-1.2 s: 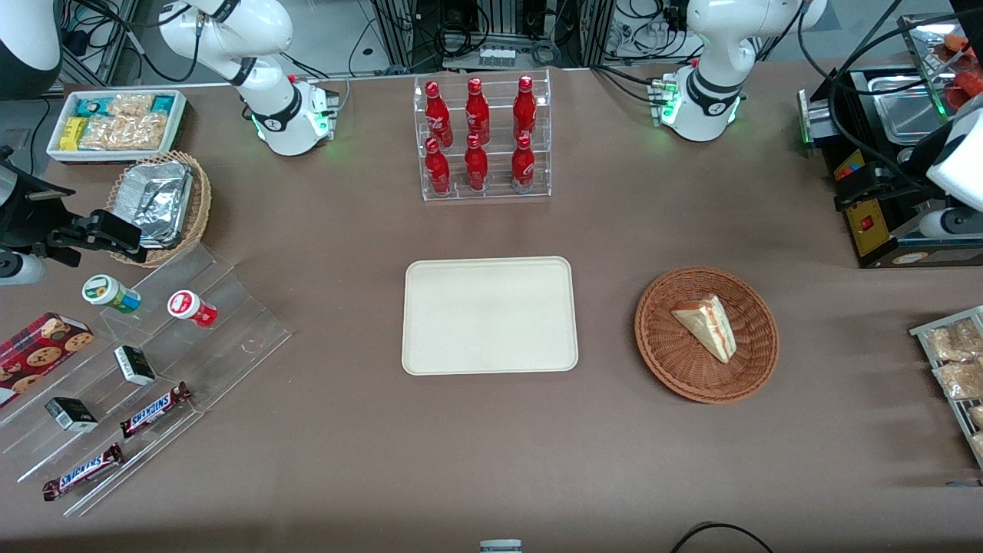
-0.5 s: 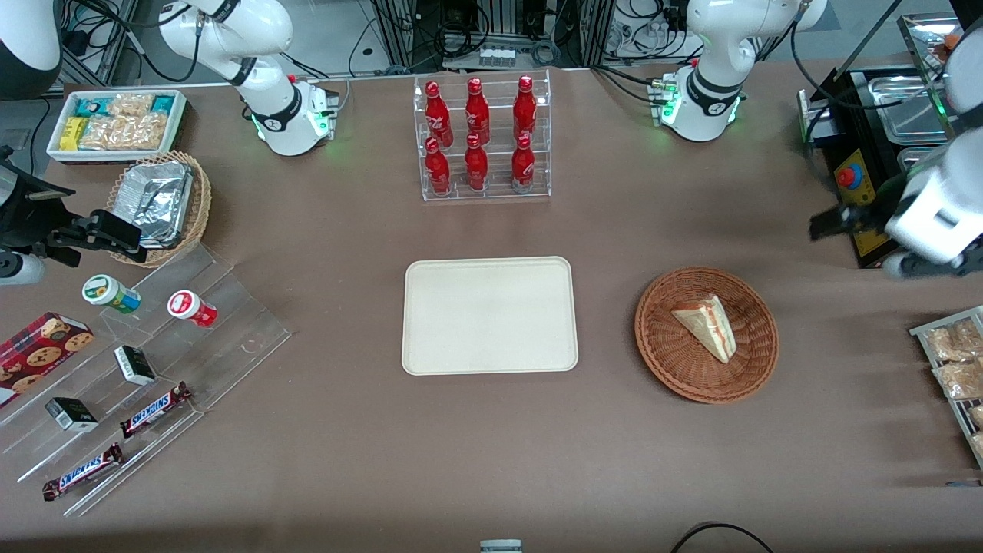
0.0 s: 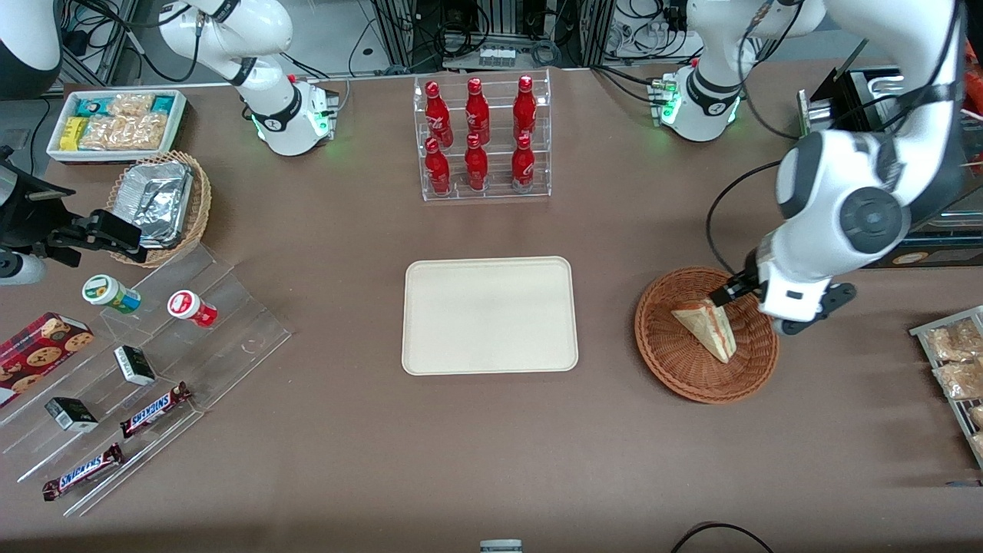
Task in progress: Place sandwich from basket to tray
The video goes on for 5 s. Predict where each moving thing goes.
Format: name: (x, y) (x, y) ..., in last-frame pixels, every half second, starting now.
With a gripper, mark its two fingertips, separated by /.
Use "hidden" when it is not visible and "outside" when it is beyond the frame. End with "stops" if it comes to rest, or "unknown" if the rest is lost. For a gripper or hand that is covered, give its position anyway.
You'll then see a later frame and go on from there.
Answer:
triangular sandwich: (708, 326) (708, 332) (708, 332) (710, 330) (702, 318) (651, 308) (554, 309) (499, 310) (491, 306) stops
gripper: (719, 296)/(759, 271) (704, 309)/(732, 279) (698, 317)/(724, 288) (701, 322)/(717, 301) (719, 305)/(724, 300) (646, 278)/(652, 274) (544, 278)/(551, 276) (495, 283)/(501, 282) (487, 284)/(495, 283) (479, 293)/(514, 287) (571, 279)/(620, 258)

